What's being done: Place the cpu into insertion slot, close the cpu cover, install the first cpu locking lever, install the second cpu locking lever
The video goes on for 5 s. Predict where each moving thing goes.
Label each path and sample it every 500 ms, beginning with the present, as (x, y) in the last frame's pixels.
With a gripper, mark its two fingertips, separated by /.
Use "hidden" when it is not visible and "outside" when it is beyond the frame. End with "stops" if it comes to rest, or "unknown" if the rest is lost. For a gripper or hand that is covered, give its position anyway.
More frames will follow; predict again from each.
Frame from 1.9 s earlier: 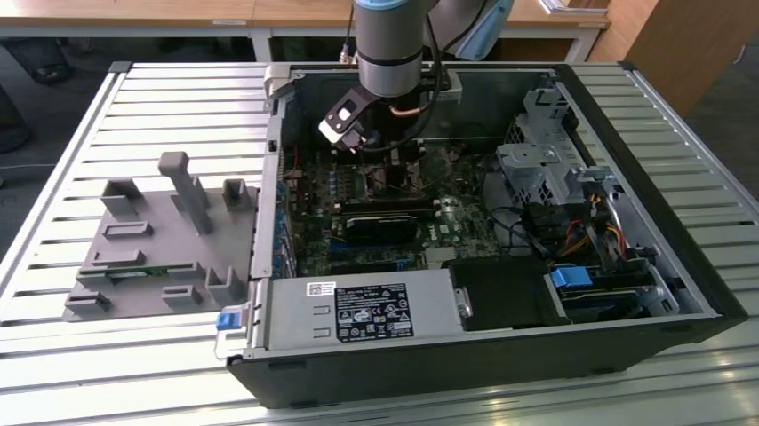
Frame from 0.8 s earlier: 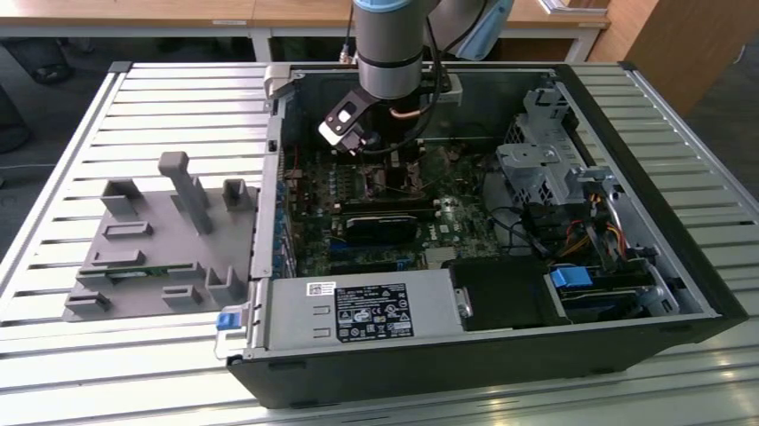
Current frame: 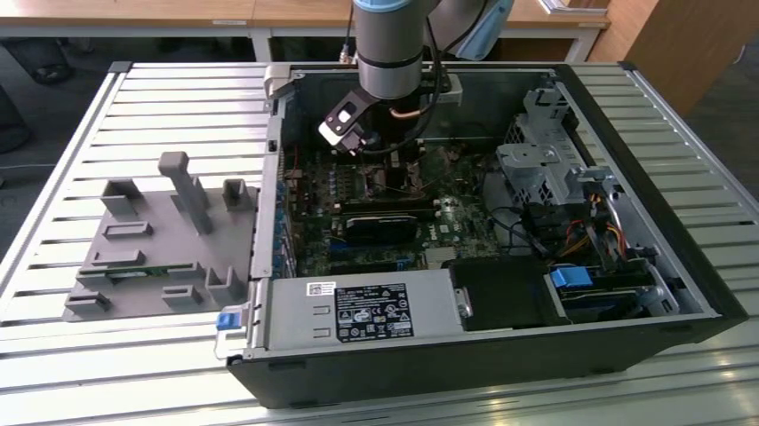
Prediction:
gripper: (399, 209)/(395, 188) (399, 210)/(395, 188) (399, 211)/(395, 186) (399, 210)/(395, 186) (399, 207)/(395, 183) (399, 203)/(395, 181) (399, 198)/(396, 185) (398, 192)/(397, 188) stops

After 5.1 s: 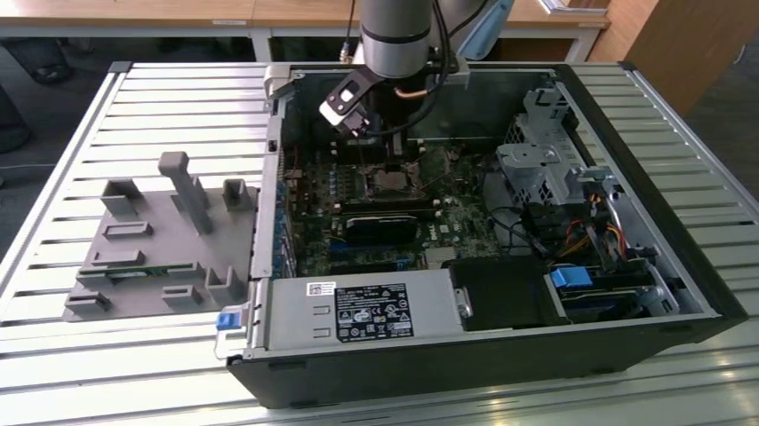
gripper: (397, 188)/(397, 188) (397, 187)/(397, 187) (397, 185)/(397, 185) (397, 182)/(397, 182) (397, 179)/(397, 178) (397, 174)/(397, 173) (397, 169)/(397, 169) (398, 172)/(398, 172) (398, 175)/(398, 174) (407, 174)/(407, 174) (419, 173)/(419, 173)

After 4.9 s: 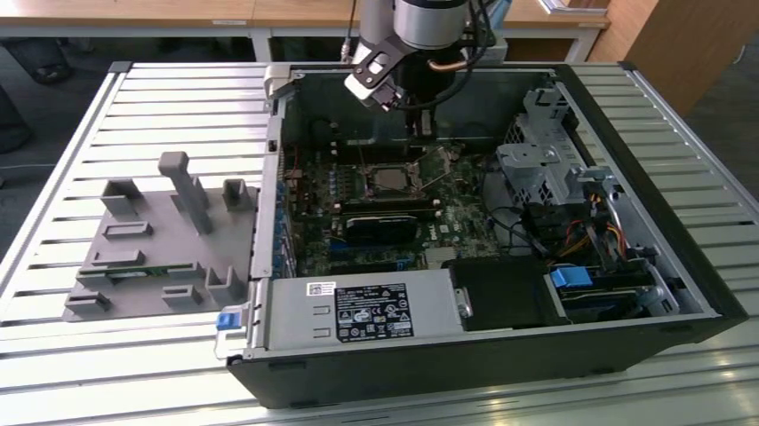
gripper: (418, 173)/(417, 173) (421, 174)/(421, 173) (424, 173)/(424, 173) (430, 171)/(430, 171) (436, 171)/(436, 170) (442, 169)/(442, 169) (447, 168)/(447, 168) (451, 166)/(451, 166) (456, 166)/(456, 165) (459, 166)/(459, 165) (462, 165)/(462, 165)

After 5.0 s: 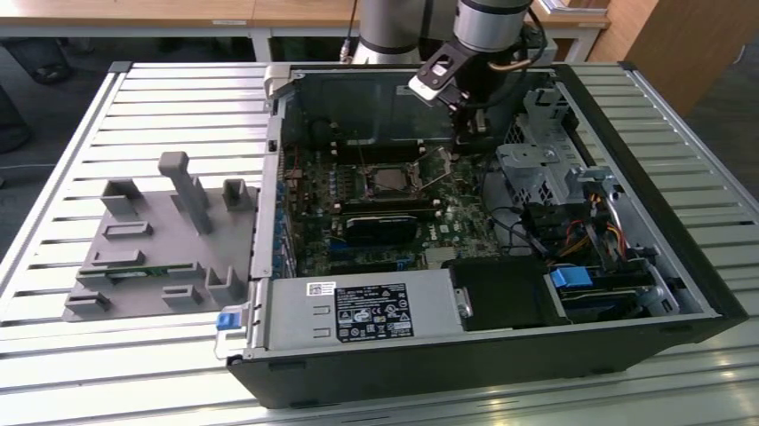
gripper: (462, 165)/(462, 165) (465, 166)/(464, 165) (466, 166)/(466, 166) (466, 168)/(466, 167) (466, 170)/(466, 169) (465, 172)/(465, 171) (466, 173)/(465, 173) (462, 174)/(462, 174) (456, 175)/(456, 174) (447, 176)/(447, 175) (439, 176)/(439, 176)

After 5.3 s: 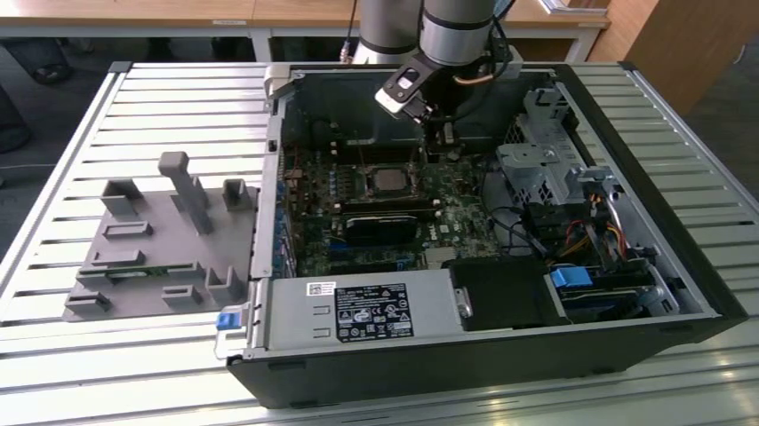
metal CPU socket cover: (417, 162) (412, 163) (402, 169) (390, 179) stops
gripper: (436, 177)/(436, 177) (430, 178)/(430, 177) (427, 178)/(427, 178) (423, 180)/(423, 179) (417, 181)/(417, 181) (413, 184)/(413, 184) (411, 187)/(411, 187) (405, 189)/(405, 188) (400, 190)/(400, 190) stops

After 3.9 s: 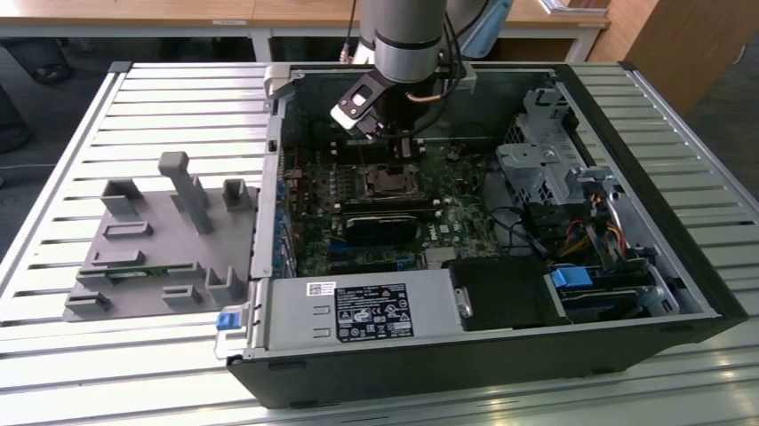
gripper: (401, 190)/(401, 189) (399, 191)/(399, 191) (396, 192)/(396, 192) (392, 193)/(392, 192) (387, 193)/(387, 193) (384, 195)/(384, 195) (382, 196)/(382, 196) (381, 197)/(381, 197) (381, 198)/(381, 198) (386, 198)/(386, 197) (389, 196)/(389, 196)

